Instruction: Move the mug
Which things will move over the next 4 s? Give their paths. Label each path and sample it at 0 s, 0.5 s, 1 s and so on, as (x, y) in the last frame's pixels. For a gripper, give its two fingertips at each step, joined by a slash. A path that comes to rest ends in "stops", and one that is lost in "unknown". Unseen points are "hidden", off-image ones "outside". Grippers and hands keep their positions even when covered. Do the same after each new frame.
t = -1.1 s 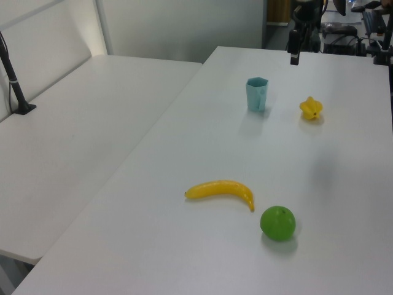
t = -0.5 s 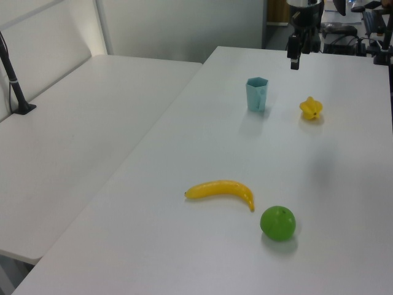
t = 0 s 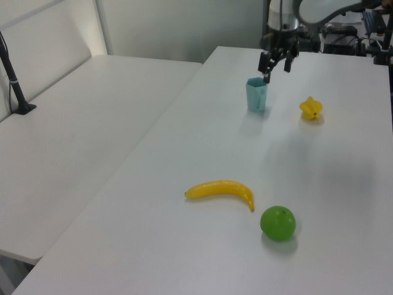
teal hexagonal mug: (257, 95) (257, 95) (257, 95) (251, 98) (251, 109) (277, 133) (281, 138) stops
gripper: (288, 73)/(269, 84) (278, 94)/(256, 99) (267, 105)/(258, 106) (261, 106)/(256, 108) (270, 118)/(266, 121) (298, 142)/(295, 147) (303, 141)/(296, 151) (312, 115)/(302, 135) (307, 52)/(297, 66)

